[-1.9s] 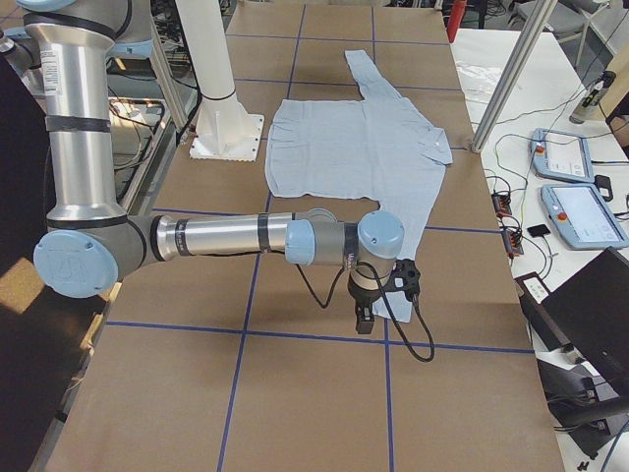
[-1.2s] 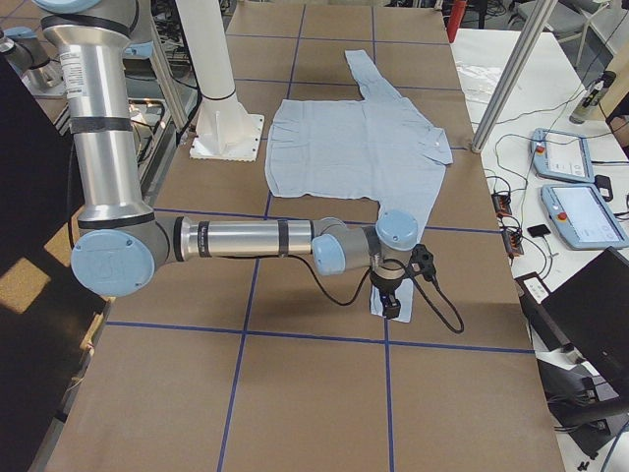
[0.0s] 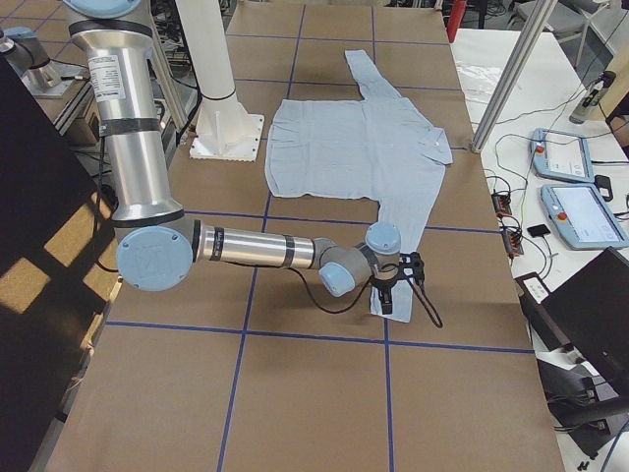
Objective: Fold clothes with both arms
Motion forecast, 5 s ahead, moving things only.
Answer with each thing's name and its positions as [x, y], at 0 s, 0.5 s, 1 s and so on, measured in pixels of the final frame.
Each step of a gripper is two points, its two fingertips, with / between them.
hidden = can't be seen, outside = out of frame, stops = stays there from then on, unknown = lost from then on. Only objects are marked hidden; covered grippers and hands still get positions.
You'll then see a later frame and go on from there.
robot's right gripper: [381, 283]/[386, 310] [384, 288]/[389, 315] [381, 293]/[387, 319] [379, 297]/[384, 320] [380, 301]/[384, 319] [386, 299]/[389, 316] [385, 302]/[388, 319] [382, 306]/[385, 323] [381, 309]/[383, 322] [381, 310]/[382, 322] [382, 311]/[383, 314]

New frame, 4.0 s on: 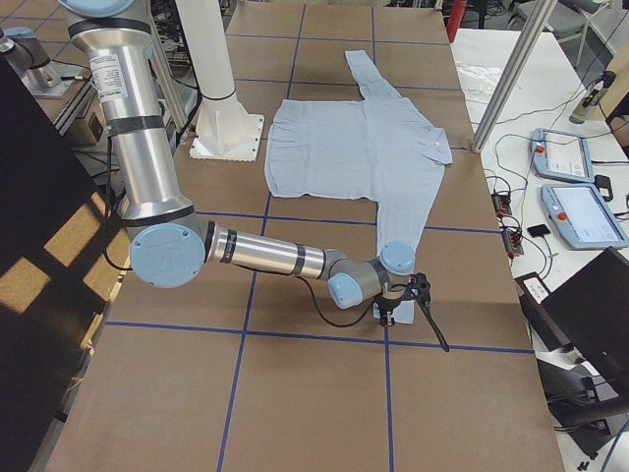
light blue shirt: [366, 163] [366, 163] [366, 163] [366, 162] [363, 158] [360, 153] [358, 150] [356, 146] stops
robot's right gripper: [381, 309]/[383, 322] [381, 310]/[382, 322] [382, 311]/[383, 314] [389, 299]/[389, 300] [407, 248]/[407, 249] [418, 171]/[419, 172] [415, 119]/[415, 119] [410, 103]/[410, 104] [402, 101]/[402, 102] [391, 100]/[392, 101] [384, 88]/[388, 100]

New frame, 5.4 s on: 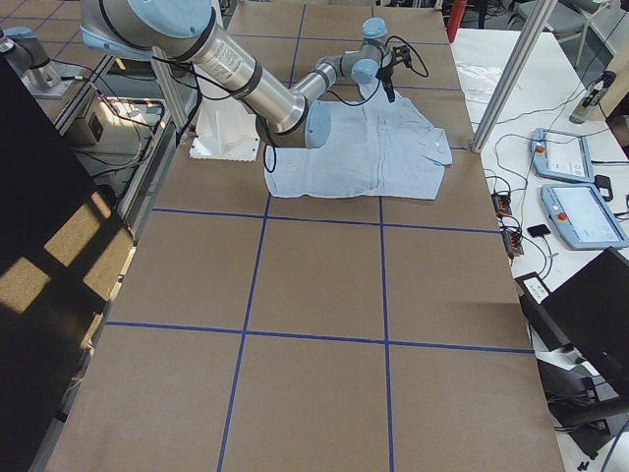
robot's left gripper: outside/[377, 7] [369, 18]/[370, 25] [357, 31]/[361, 37] [354, 40]/[357, 47] [351, 45]/[353, 52] [349, 48]/[351, 54] [348, 49]/[350, 55] [348, 51]/[349, 57] [348, 52]/[349, 57] [348, 54]/[349, 55] [351, 52]/[351, 52]
robot's right gripper: [386, 86]/[391, 102] [391, 103]/[394, 120] [387, 126]/[392, 145] [385, 129]/[390, 148] stops

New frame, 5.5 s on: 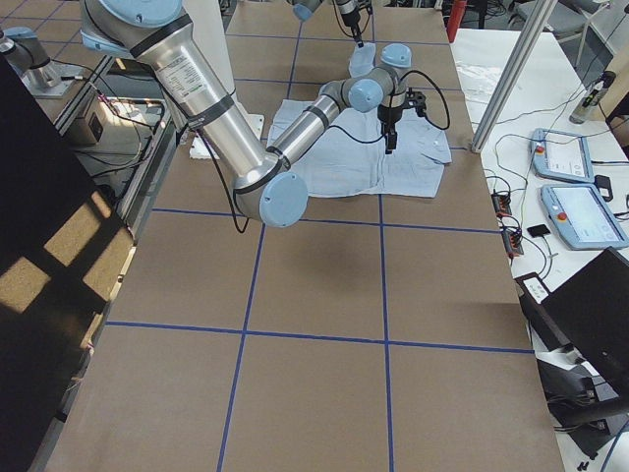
robot's left gripper: [364, 48]/[364, 48] [387, 64]/[387, 64] [404, 100]/[404, 100] [394, 118]/[394, 118] [388, 135]/[388, 135] [373, 145]/[376, 146] [369, 137]/[375, 138] [362, 110]/[366, 113] [349, 82]/[350, 87] [341, 70]/[342, 76] [341, 69]/[342, 74]
robot's right gripper: [382, 137]/[387, 156] [380, 150]/[385, 169] [380, 155]/[385, 174] [380, 158]/[385, 177] [380, 159]/[385, 178] [380, 163]/[385, 182] [373, 173]/[378, 192] [359, 169]/[363, 189] [334, 166]/[335, 185] [306, 173]/[306, 193] [284, 183]/[283, 200]

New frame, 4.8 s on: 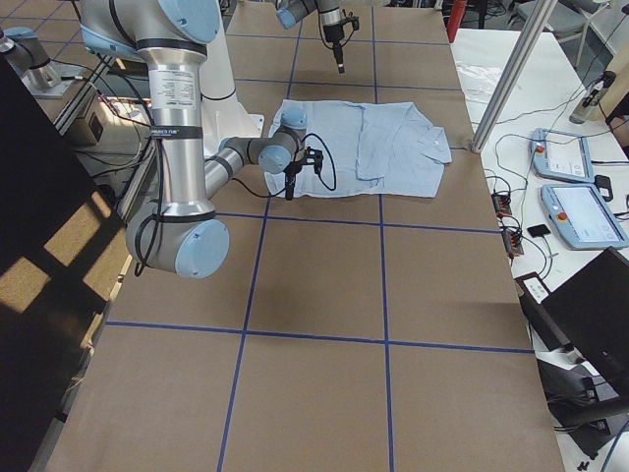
robot's left gripper: [341, 69]/[342, 74] [341, 68]/[342, 74] [341, 69]/[342, 74] [341, 69]/[342, 74] [341, 69]/[342, 74] [341, 69]/[342, 75] [341, 69]/[342, 75] [341, 69]/[342, 75] [341, 69]/[342, 75] [341, 69]/[342, 75] [328, 68]/[331, 75]
robot's right gripper: [290, 181]/[289, 199] [278, 184]/[277, 201] [275, 189]/[275, 203] [275, 191]/[274, 202] [275, 190]/[274, 200] [277, 190]/[276, 201] [279, 192]/[278, 202] [279, 193]/[278, 202] [278, 195]/[278, 199] [279, 196]/[279, 196] [283, 192]/[283, 192]

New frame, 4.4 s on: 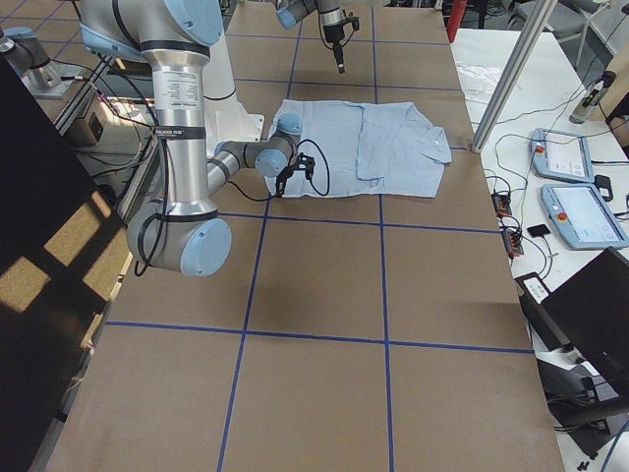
robot's left gripper: [341, 69]/[342, 75] [333, 67]/[335, 73] [300, 84]/[304, 92] [288, 100]/[292, 109] [289, 101]/[292, 109] [290, 101]/[293, 108] [289, 101]/[292, 108] [290, 102]/[292, 107] [290, 103]/[291, 106] [291, 104]/[291, 104] [293, 97]/[293, 97]
robot's right gripper: [278, 196]/[278, 196] [282, 193]/[282, 193] [286, 187]/[286, 187] [289, 183]/[289, 183] [291, 180]/[291, 180] [292, 180]/[292, 180] [292, 180]/[292, 180] [293, 180]/[293, 180] [293, 180]/[293, 180] [293, 180]/[293, 180] [300, 175]/[300, 175]

